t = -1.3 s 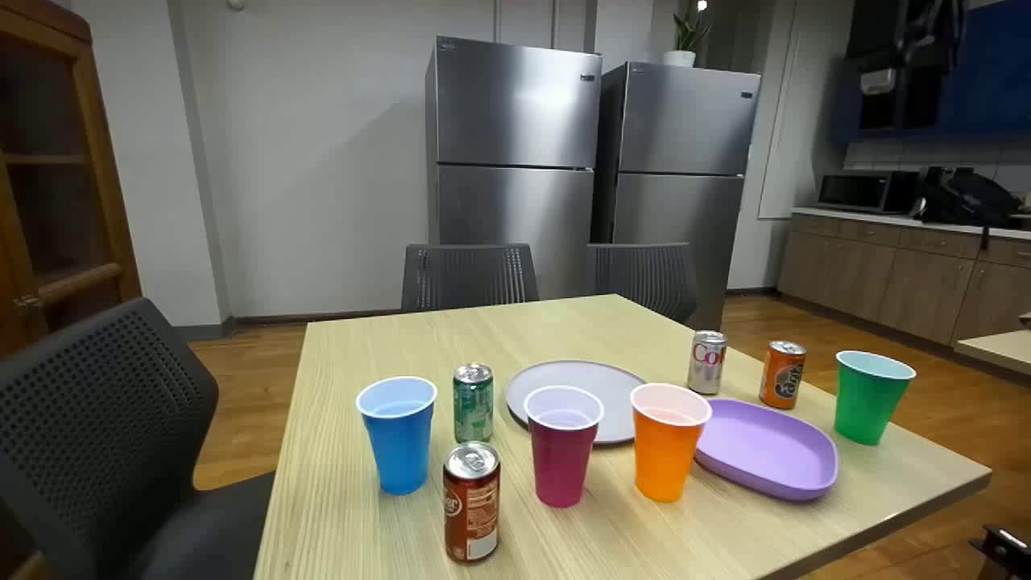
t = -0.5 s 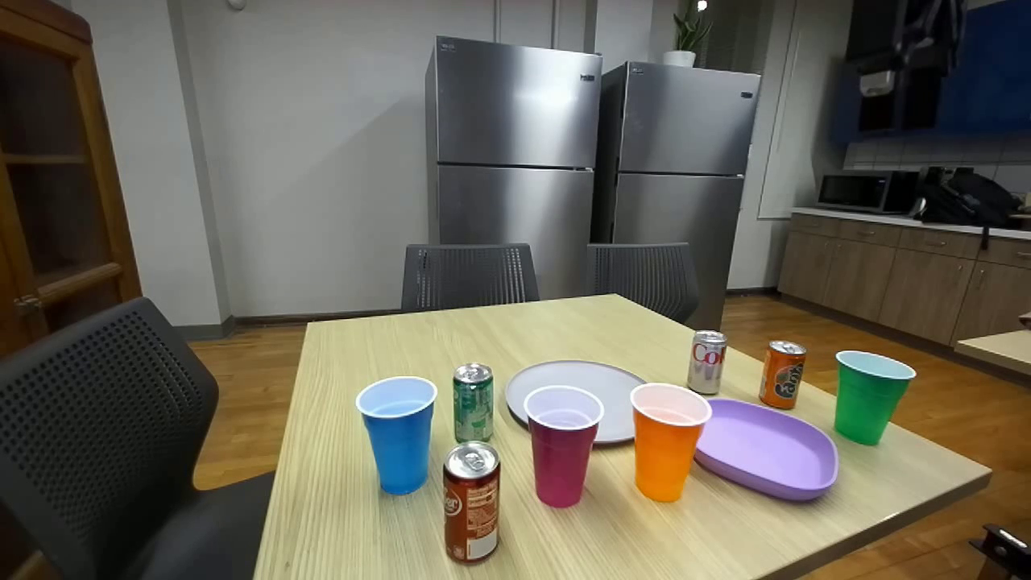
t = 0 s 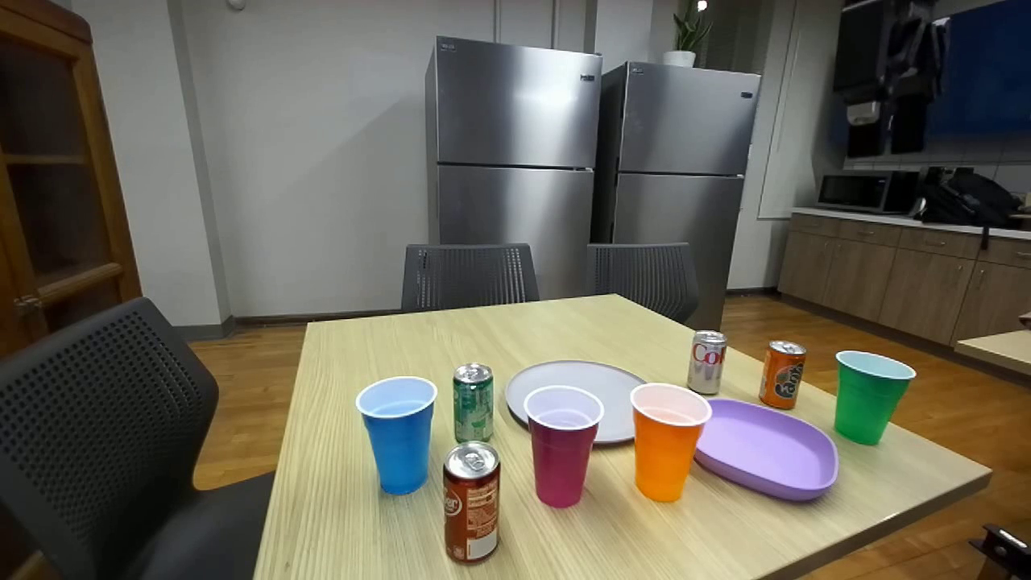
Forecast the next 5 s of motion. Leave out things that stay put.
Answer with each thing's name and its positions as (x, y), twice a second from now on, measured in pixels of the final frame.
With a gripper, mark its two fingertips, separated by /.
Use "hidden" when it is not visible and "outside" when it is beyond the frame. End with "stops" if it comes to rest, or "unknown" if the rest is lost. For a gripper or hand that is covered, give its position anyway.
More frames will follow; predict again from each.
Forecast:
orange plastic cup: (667, 441) (667, 441) (667, 441) (667, 441) (667, 441) (667, 441) (666, 441) (660, 440) (649, 437) (650, 424) (651, 383)
gripper: (902, 151)/(870, 155) (851, 204)/(818, 219) (815, 248)/(782, 267) (814, 252)/(781, 271) (767, 287)/(732, 307) (717, 338)/(681, 360) (693, 377)/(655, 399) (674, 401)/(643, 418) (661, 414)/(652, 419) (677, 418)/(674, 420) (698, 381)/(695, 382)

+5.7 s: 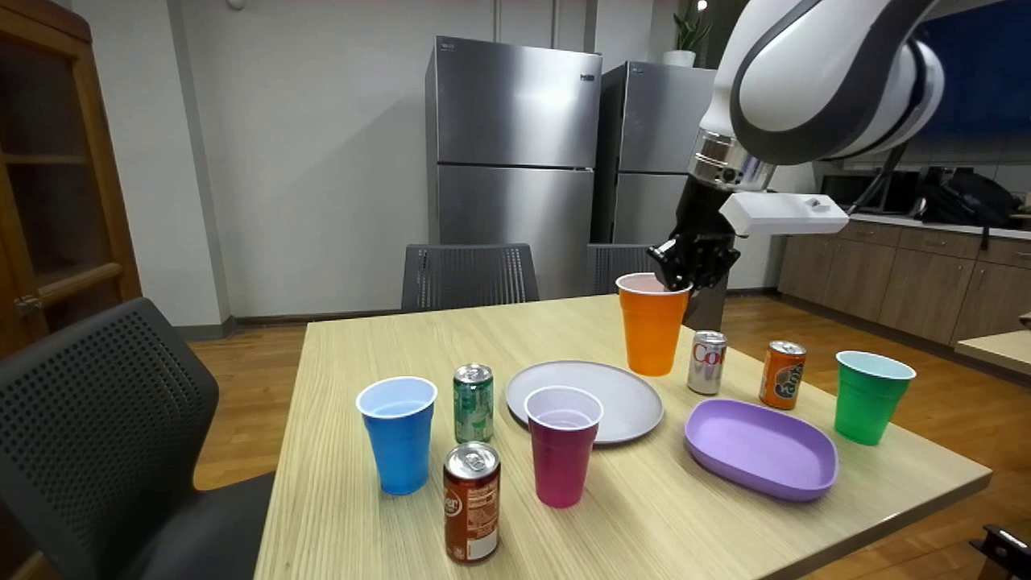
orange plastic cup: (652, 322) (610, 307) (575, 315) (552, 335) (543, 345) stops
gripper: (674, 311)/(670, 311) (630, 298)/(627, 298) (593, 309)/(590, 309) (571, 327)/(568, 327) (561, 338)/(558, 339) (564, 336)/(551, 339) (575, 317)/(540, 324) (596, 283)/(555, 288) (645, 275)/(601, 278) (709, 292)/(662, 296) (773, 310)/(721, 312)

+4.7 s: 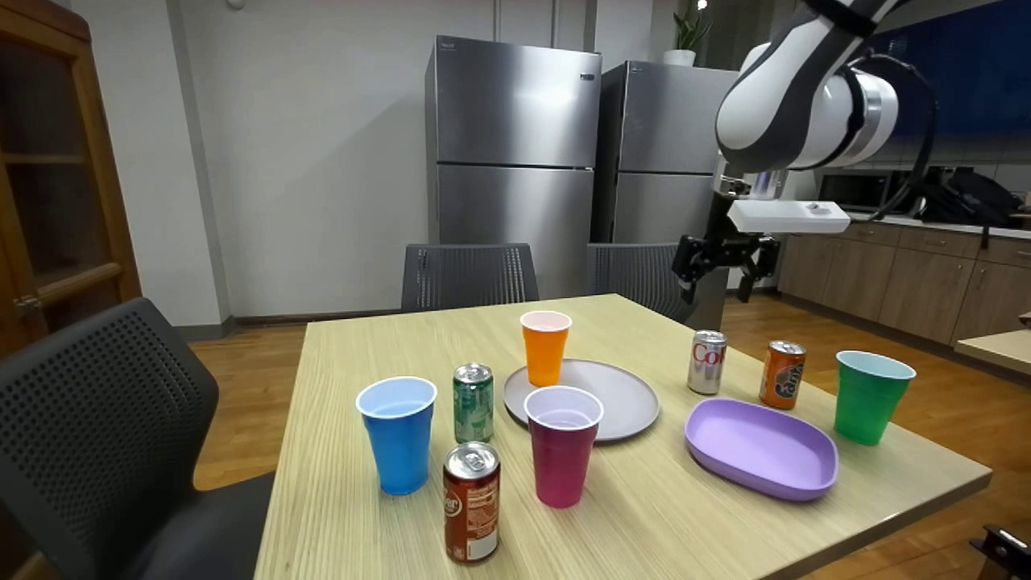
green plastic cup: (868, 396) (868, 396) (868, 396) (868, 396) (868, 396) (868, 396) (868, 396) (867, 396) (864, 394) (861, 391) (830, 368)
gripper: (739, 300)/(690, 304) (802, 322)/(747, 323) (854, 346)/(793, 346) (882, 355)/(816, 352) (889, 355)/(822, 350) (863, 353)/(801, 349) (847, 362)/(787, 358) (845, 367)/(792, 365) (834, 370)/(816, 369) (837, 367)/(834, 367) (844, 357)/(841, 357)

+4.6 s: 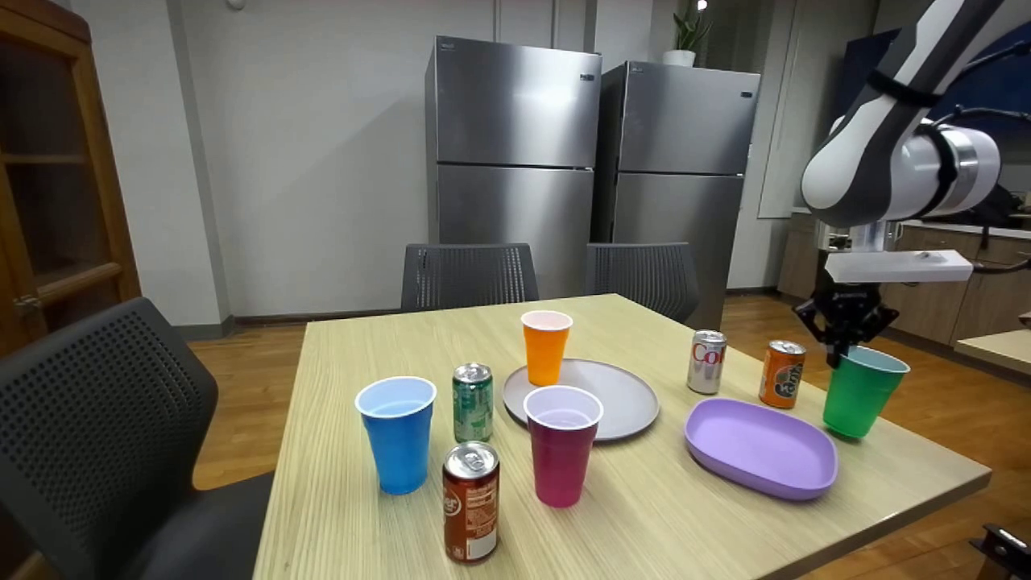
green plastic cup: (860, 390) (822, 362) (785, 335) (744, 309) (664, 307) (634, 316) (622, 330) (610, 343) (607, 347) stops
gripper: (839, 367)/(835, 367) (845, 351)/(842, 352) (802, 314)/(798, 314) (721, 286)/(718, 286) (642, 287)/(640, 287) (610, 305)/(608, 306) (602, 325)/(600, 326) (595, 329)/(593, 330) (601, 323)/(586, 331) (614, 297)/(580, 312) (644, 277)/(607, 289)

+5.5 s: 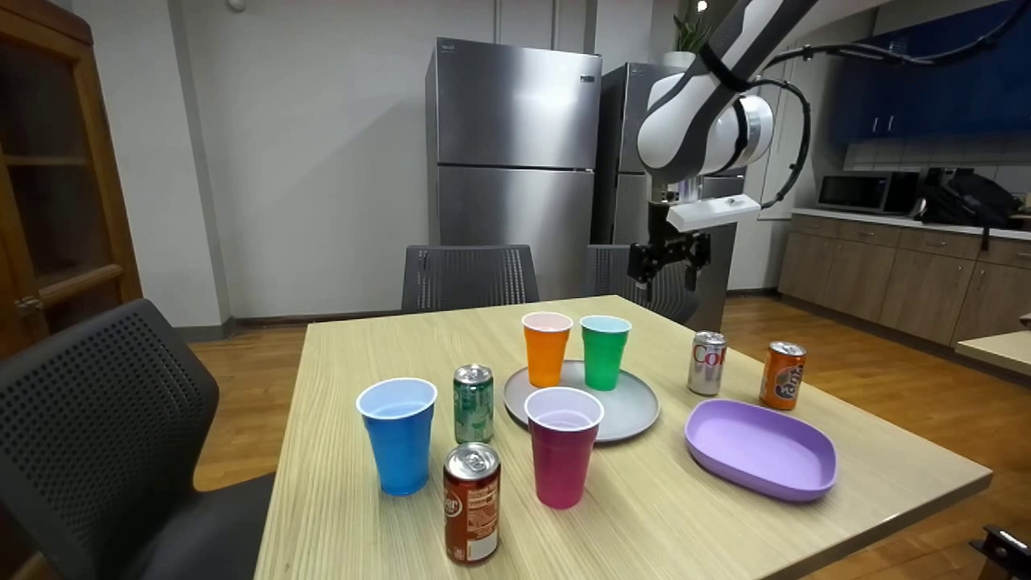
silver Diet Coke can: (706, 362) (706, 362) (706, 362) (706, 362) (705, 362) (703, 362) (710, 362) (722, 362) (733, 361) (737, 372) (740, 385)
gripper: (686, 288)/(647, 300) (716, 307)/(674, 317) (733, 323)/(689, 330) (735, 332)/(691, 339) (729, 338)/(686, 344) (721, 345)/(691, 349) (722, 343)/(693, 347) (732, 330)/(702, 334) (754, 338)/(720, 342) (769, 355)/(734, 359) (764, 362)/(729, 367)

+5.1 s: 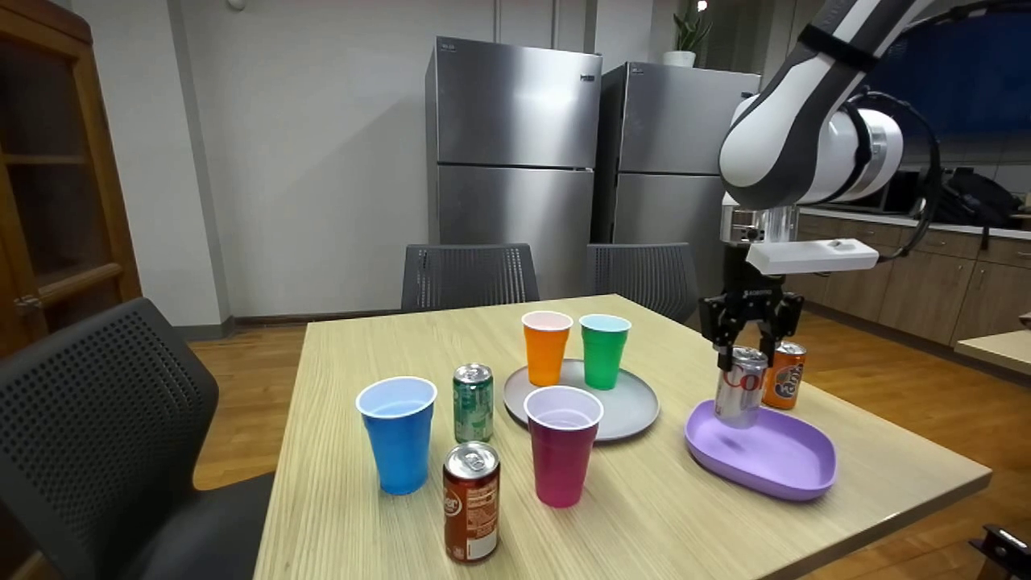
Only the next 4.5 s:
gripper: (763, 365)/(728, 370) (758, 368)/(723, 373) (749, 370)/(715, 376) (746, 373)/(712, 378) (754, 359)/(704, 367) (777, 333)/(726, 338) (816, 323)/(762, 326) (845, 325)/(787, 325) (841, 334)/(784, 334) (822, 346)/(767, 346)

